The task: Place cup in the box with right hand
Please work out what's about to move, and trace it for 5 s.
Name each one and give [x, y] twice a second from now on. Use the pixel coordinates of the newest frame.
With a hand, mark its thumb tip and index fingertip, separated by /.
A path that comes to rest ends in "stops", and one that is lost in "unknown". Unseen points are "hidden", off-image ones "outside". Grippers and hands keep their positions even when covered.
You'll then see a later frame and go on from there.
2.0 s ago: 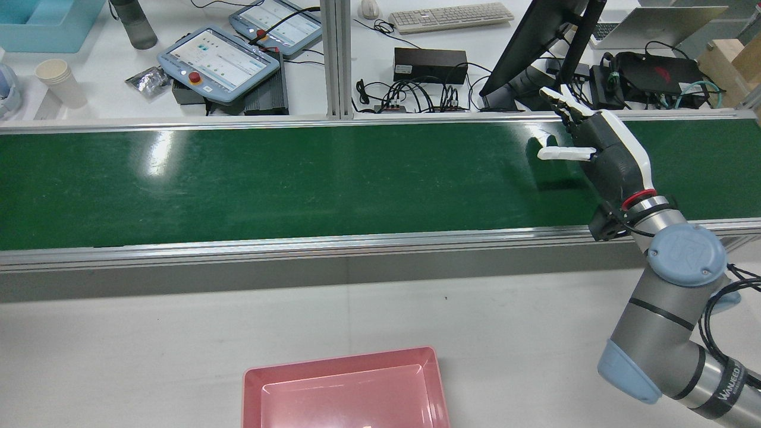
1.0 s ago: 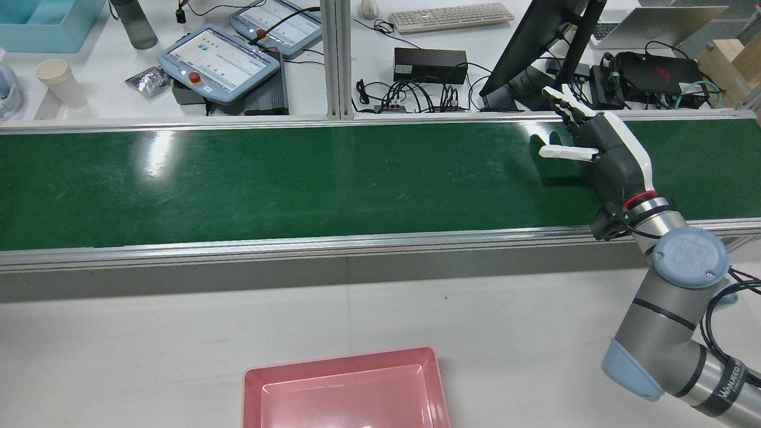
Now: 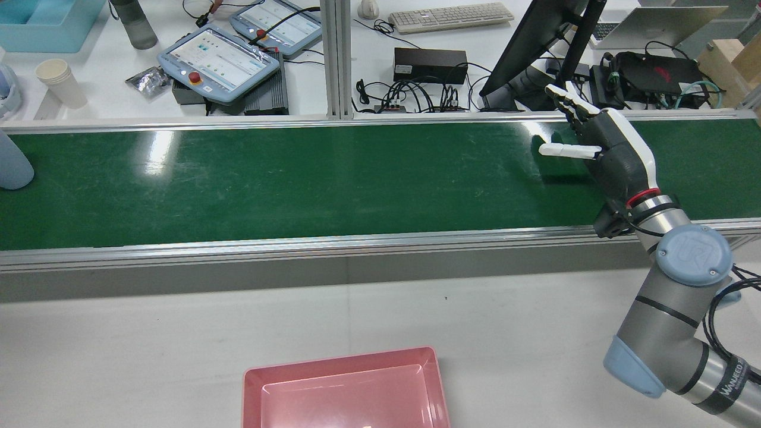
blue plastic cup: [7, 160] [36, 153] [84, 152] [131, 150] [177, 149] [220, 147] [266, 146] [311, 145] [357, 143] [402, 142] [445, 140]
white and black robot hand: [540, 150]/[547, 87] [536, 153]/[542, 90] [533, 152]/[539, 90] [531, 151]/[537, 89] [530, 152]/[535, 89] [528, 154]/[533, 91] [521, 153]/[526, 90] [514, 152]/[520, 89] [511, 157]/[516, 95] stops

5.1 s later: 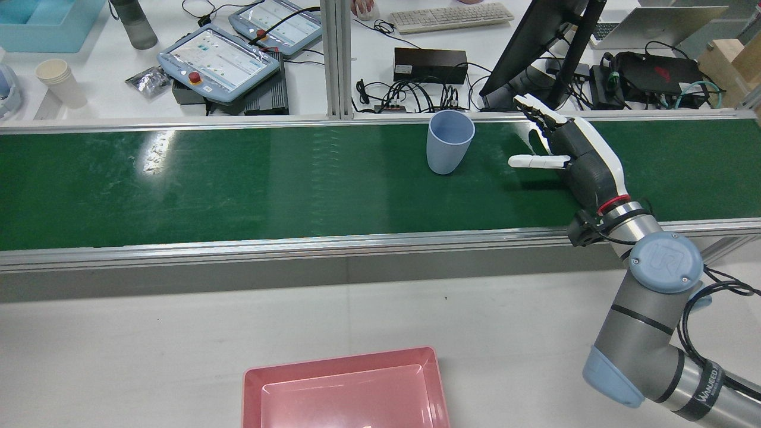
blue plastic cup: [449, 140] [492, 139] [525, 138] [538, 142] [516, 154] [495, 166] [424, 272] [376, 336] [342, 389] [374, 413] [383, 418]
white and black robot hand: [509, 162]/[515, 99] [510, 161]/[517, 99] [517, 146]/[516, 102] [515, 140]/[506, 110] [497, 150]/[476, 123] [480, 160]/[446, 137] [406, 284]/[380, 250] [359, 367]/[338, 307] [356, 425]/[313, 297] [374, 394]/[339, 250] [486, 244]/[457, 130]

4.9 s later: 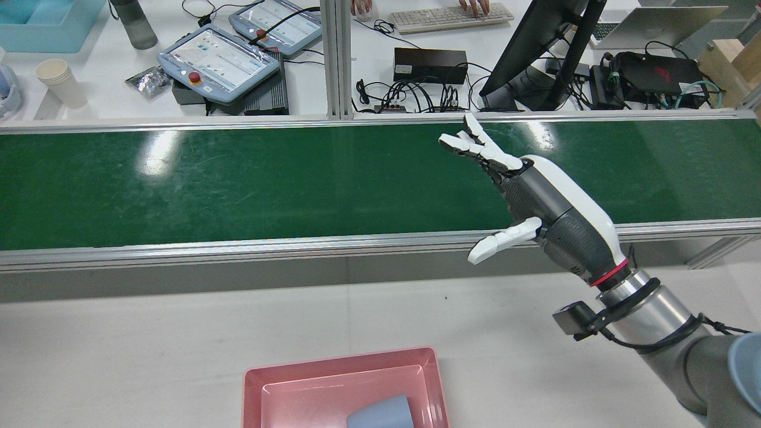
white and black robot hand: [471, 259]/[441, 139] [580, 153]/[555, 73] outside outside outside outside outside outside outside outside outside
human hand on the right: [464, 7]/[476, 17] [464, 7]/[477, 17] [464, 8]/[477, 17] [465, 8]/[477, 17] [465, 8]/[476, 16] [461, 7]/[472, 16] [454, 8]/[463, 18] [459, 9]/[471, 17] [440, 7]/[446, 18] [428, 6]/[435, 17] [427, 5]/[433, 17]

